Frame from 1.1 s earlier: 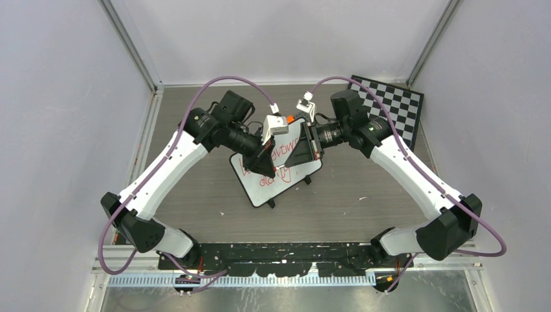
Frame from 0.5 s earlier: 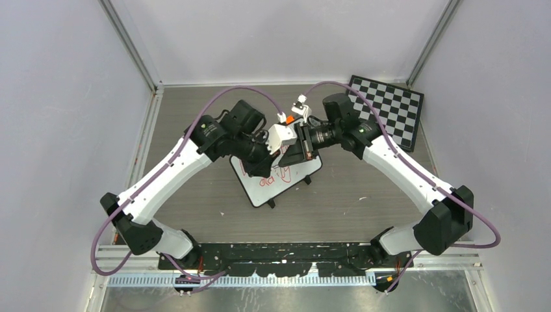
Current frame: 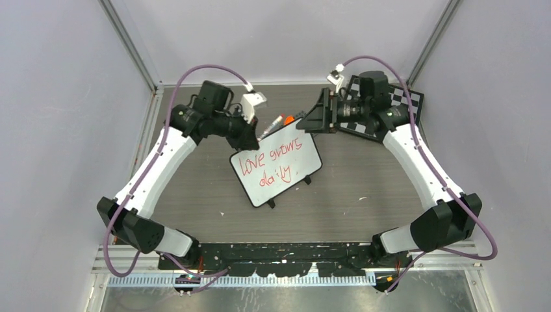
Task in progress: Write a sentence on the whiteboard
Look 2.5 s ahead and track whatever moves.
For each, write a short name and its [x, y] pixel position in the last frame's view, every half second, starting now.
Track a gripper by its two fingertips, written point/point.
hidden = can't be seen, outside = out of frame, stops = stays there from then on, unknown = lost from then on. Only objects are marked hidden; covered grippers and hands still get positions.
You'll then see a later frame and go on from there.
white marker with red cap: [268, 130] [183, 125] [187, 168] [189, 176] stops
robot's left gripper: [257, 144]/[258, 146] [183, 139]/[185, 139] [183, 180]/[185, 180] [184, 185]/[191, 186] [167, 158]/[187, 162] [159, 129]/[182, 131]
robot's right gripper: [297, 127]/[304, 130] [317, 130]/[329, 132] [328, 144]/[344, 142] [331, 145]/[347, 143] [341, 142]/[358, 141] [388, 123]/[407, 127]

